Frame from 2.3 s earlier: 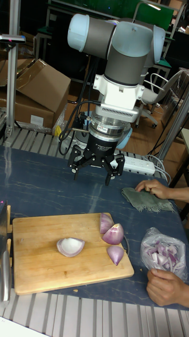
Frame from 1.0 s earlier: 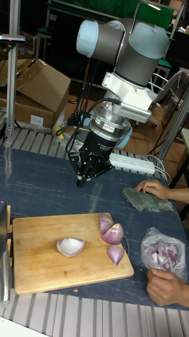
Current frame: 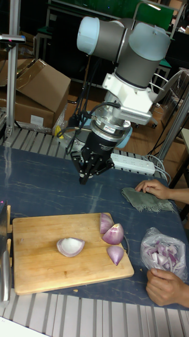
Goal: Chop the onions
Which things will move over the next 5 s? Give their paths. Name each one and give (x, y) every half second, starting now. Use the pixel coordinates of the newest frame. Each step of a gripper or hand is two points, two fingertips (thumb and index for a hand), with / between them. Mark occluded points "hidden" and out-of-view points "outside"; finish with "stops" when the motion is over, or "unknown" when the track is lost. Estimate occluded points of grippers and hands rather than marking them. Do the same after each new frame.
black two-finger gripper: (81, 183)/(84, 184) (70, 184)/(73, 185) (62, 184)/(65, 185) (59, 183)/(62, 184) (57, 181)/(60, 182) (47, 188)/(52, 189) (31, 201)/(41, 202) (21, 209)/(35, 210) (22, 210)/(35, 212) (22, 212)/(35, 213) (19, 216)/(32, 217)
human hand on the right: (152, 270)/(149, 271) (152, 270)/(149, 271) (152, 271)/(148, 271) (155, 273)/(147, 271) (158, 275)/(146, 271) (159, 276)/(146, 271) (159, 276)/(146, 271) (158, 276)/(147, 271) (157, 275)/(147, 271) (156, 275)/(147, 271) (155, 275)/(147, 271)

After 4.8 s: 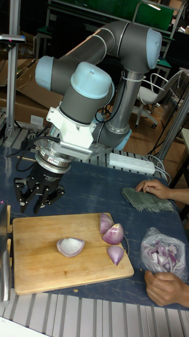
steel cleaver knife: (4, 255) (4, 255) (4, 255) (4, 255) (4, 255) (4, 255) (4, 254) (4, 254) (3, 252) (9, 237) (16, 220)
black two-finger gripper: (22, 213)/(35, 214) (13, 221)/(26, 222) (5, 228)/(18, 229) (1, 235)/(12, 236) (0, 239)/(9, 240) (0, 241)/(8, 242) (0, 243)/(5, 244) (0, 245)/(2, 246) (0, 242)/(1, 243) (6, 228)/(7, 229) (13, 211)/(15, 212)

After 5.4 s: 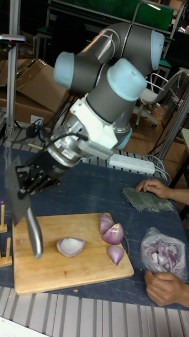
steel cleaver knife: (22, 206) (41, 204) (56, 219) (71, 233) (79, 240) (83, 242) (81, 244) (79, 245) (78, 245) (76, 243) (76, 242)
black two-finger gripper: (19, 197)/(21, 199) (38, 196)/(41, 198) (53, 210)/(55, 210) (67, 223)/(70, 223) (75, 230)/(77, 230) (79, 233)/(81, 233) (76, 235)/(79, 235) (74, 236)/(77, 237) (72, 236)/(75, 236) (72, 235)/(74, 235) (71, 234)/(73, 234)
human hand on the right: (154, 275)/(147, 271) (154, 275)/(147, 271) (154, 274)/(147, 271) (154, 274)/(148, 271) (154, 274)/(148, 271) (154, 274)/(148, 271) (154, 274)/(148, 271) (154, 274)/(148, 271) (162, 271)/(152, 269) (173, 266)/(159, 265) (182, 261)/(165, 262)

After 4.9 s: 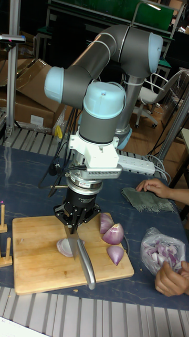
steel cleaver knife: (76, 242) (75, 242) (75, 243) (75, 245) (74, 249) (73, 253) (71, 254) (68, 249) (65, 245) (64, 245) (64, 248)
red onion wedge with white cut face: (71, 247) (71, 247) (71, 248) (70, 248) (68, 252) (66, 255) (65, 256) stops
black two-finger gripper: (71, 234)/(74, 234) (71, 234)/(73, 234) (70, 235)/(73, 235) (70, 237)/(73, 237) (69, 240)/(72, 241) (68, 244)/(70, 244) (66, 244)/(68, 244) (62, 239)/(65, 240) (59, 235)/(61, 235) (58, 235)/(61, 235) (58, 238)/(61, 238)
human hand on the right: (183, 262)/(165, 262) (180, 259)/(164, 260) (180, 259)/(164, 260) (180, 259)/(164, 260) (179, 259)/(164, 260) (179, 259)/(164, 260) (179, 259)/(164, 260) (178, 259)/(163, 260) stops

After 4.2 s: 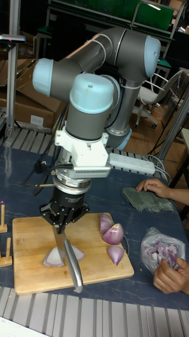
steel cleaver knife: (64, 244) (64, 247) (64, 249) (63, 250) (63, 251) (63, 251) (62, 252) (62, 252) (61, 252) (62, 252) (64, 253)
black two-finger gripper: (58, 234)/(61, 234) (58, 236)/(61, 236) (58, 238)/(61, 238) (57, 240)/(59, 240) (56, 240)/(59, 241) (57, 241)/(59, 241) (57, 241)/(59, 242) (57, 241)/(60, 241) (57, 241)/(60, 241) (58, 241)/(61, 242) (60, 242)/(63, 243)

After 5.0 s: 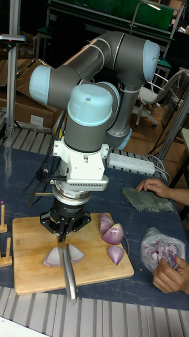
steel cleaver knife: (64, 253) (60, 255) (59, 256) (61, 256) (64, 255) (66, 254) (64, 252) (62, 251) (59, 250) stops
black two-finger gripper: (60, 242)/(63, 243) (56, 244)/(58, 245) (54, 245)/(57, 245) (58, 244)/(60, 245) (60, 243)/(63, 244) (61, 242)/(63, 243) (59, 241)/(62, 242) (57, 240)/(60, 241) stops

